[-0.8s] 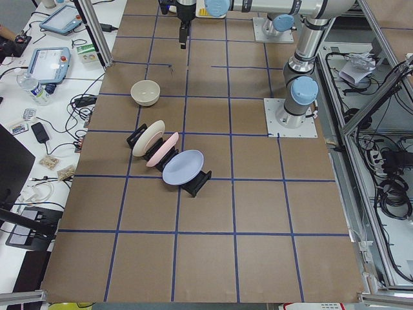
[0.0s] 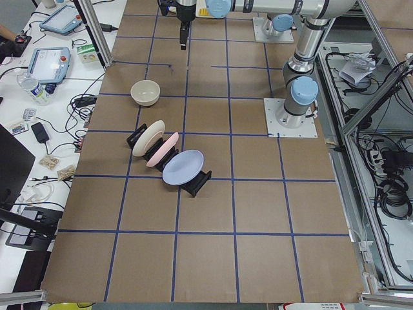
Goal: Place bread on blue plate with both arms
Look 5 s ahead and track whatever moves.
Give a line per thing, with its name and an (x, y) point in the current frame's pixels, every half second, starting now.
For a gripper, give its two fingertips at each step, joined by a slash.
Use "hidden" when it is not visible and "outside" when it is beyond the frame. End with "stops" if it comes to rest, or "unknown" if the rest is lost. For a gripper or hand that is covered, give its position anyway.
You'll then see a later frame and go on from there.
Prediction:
blue plate: (183, 167) (183, 167) (183, 167) (183, 167) (183, 167) (183, 167) (185, 167) (195, 145) (206, 122) (192, 91) (184, 68)
left gripper: (183, 50)/(183, 48) (187, 80)/(188, 77) (191, 115)/(194, 112) (197, 160)/(202, 156) (199, 176)/(204, 171) (198, 178)/(203, 174) (202, 176)/(204, 174) (209, 159)/(211, 157) (216, 139)/(218, 138) (198, 109)/(199, 107) (187, 84)/(188, 83)

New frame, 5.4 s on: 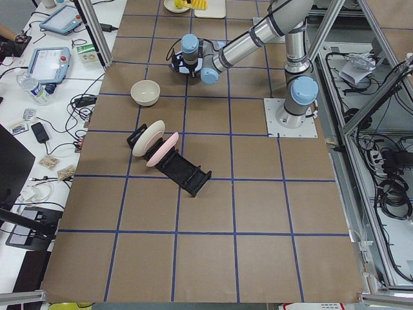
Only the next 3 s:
yellow ridged bread: (194, 4) (194, 22) (194, 39) (194, 57) (194, 60) (194, 62) (194, 64)
left gripper: (193, 77)/(194, 76) (194, 69)/(194, 67) (195, 61)/(195, 59) (196, 53)/(196, 50) stops
right gripper: (188, 5)/(188, 1) (188, 23)/(188, 19) (188, 41)/(188, 37) (188, 59)/(188, 55) (190, 52)/(190, 48) (193, 44)/(193, 40) (195, 36)/(195, 32)

